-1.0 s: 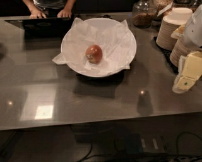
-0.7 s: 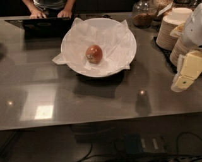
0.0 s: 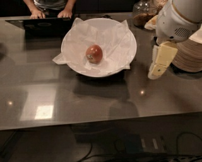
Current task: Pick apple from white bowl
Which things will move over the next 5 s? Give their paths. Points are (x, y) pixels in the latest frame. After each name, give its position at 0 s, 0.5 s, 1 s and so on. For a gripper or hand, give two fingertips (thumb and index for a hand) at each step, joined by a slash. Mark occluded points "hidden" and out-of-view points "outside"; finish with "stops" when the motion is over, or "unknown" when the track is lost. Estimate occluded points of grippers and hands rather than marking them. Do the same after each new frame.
robot gripper: (151, 77)/(146, 27) (135, 72)/(129, 25) (132, 71)/(125, 24) (123, 66)/(117, 22) (113, 61)/(108, 21) (106, 57)/(101, 21) (102, 57)/(98, 26) (100, 59)/(96, 29) (99, 60)/(94, 32) (96, 62)/(92, 37) (95, 64)/(91, 40)
human hand on the left: (45, 17)/(41, 18) (54, 13)/(52, 16) (50, 15)/(46, 18) (50, 15)/(46, 18) (50, 14)/(46, 17) (50, 14)/(46, 17) (50, 14)/(47, 17) (47, 16)/(41, 18) (43, 17)/(36, 18) (44, 17)/(38, 18) (44, 17)/(38, 18)

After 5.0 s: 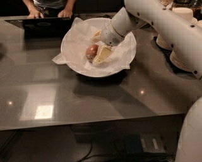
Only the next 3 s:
red apple: (94, 54) (94, 54) (94, 54) (93, 54) (93, 54) (97, 50) (104, 42)
robot gripper: (95, 64)/(91, 40) (94, 64)/(90, 43) (92, 65)/(89, 45) (91, 65)/(88, 47) (91, 65)/(87, 48) (95, 61)/(92, 43) (101, 54)/(98, 34)

